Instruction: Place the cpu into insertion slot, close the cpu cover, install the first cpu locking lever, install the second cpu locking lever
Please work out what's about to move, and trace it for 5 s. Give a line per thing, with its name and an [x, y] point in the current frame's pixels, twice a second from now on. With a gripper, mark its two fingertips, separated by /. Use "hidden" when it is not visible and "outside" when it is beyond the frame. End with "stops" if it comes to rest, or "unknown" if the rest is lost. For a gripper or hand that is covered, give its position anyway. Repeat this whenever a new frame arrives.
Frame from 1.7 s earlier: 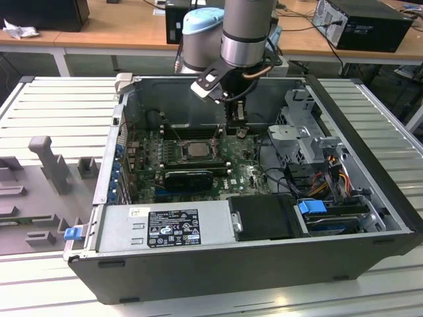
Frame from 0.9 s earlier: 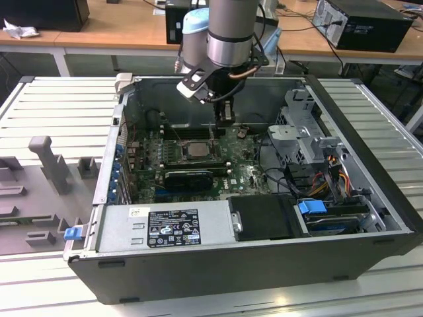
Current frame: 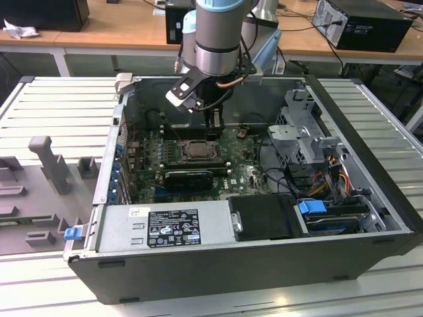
gripper: [210, 141]/[210, 140] [206, 142]/[206, 142] [200, 142]/[200, 142] [196, 142]/[196, 142] [196, 141]/[196, 141] [197, 139]/[196, 139] [197, 137]/[197, 137] [197, 134]/[197, 134] [197, 131]/[197, 130] [197, 127]/[197, 127] [197, 124]/[197, 123]

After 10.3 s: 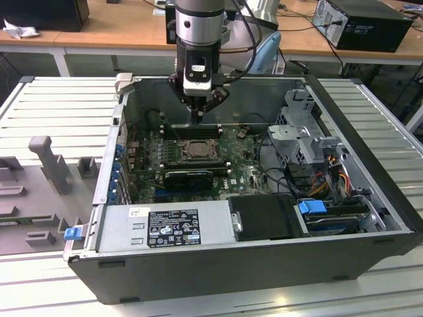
gripper: [197, 123]/[196, 123] [196, 123]/[196, 123] [196, 123]/[196, 123] [196, 123]/[196, 123] [196, 123]/[196, 123] [196, 123]/[196, 123] [196, 123]/[195, 123] [185, 125]/[184, 125] [174, 127]/[174, 127] [162, 131]/[162, 131] [162, 127]/[162, 127]

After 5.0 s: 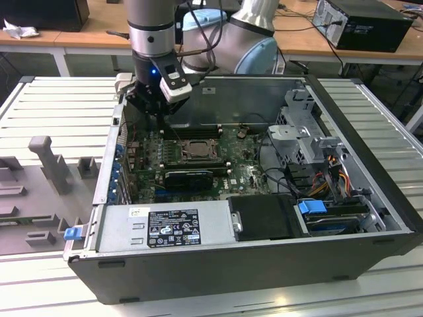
first cpu locking lever: [175, 133] [179, 132] [181, 132] [186, 133] [192, 134] [195, 135] [195, 135] [195, 135] [195, 136] stops
gripper: [162, 127]/[162, 127] [172, 126]/[172, 126] [176, 126]/[175, 126] [178, 126]/[177, 126] [184, 126]/[184, 126] [192, 124]/[192, 124] [197, 130]/[197, 130] [198, 131]/[198, 131] [201, 132]/[200, 132] [203, 134]/[203, 134] [203, 136]/[203, 136]

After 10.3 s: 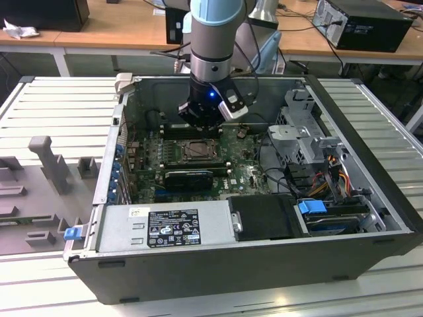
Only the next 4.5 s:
gripper: [205, 137]/[204, 137] [205, 136]/[205, 136] [205, 128]/[205, 128] [206, 133]/[206, 133] [207, 141]/[206, 141] [203, 148]/[203, 148] [202, 156]/[202, 156] [196, 156]/[195, 156] [191, 155]/[190, 155] [187, 159]/[187, 159]

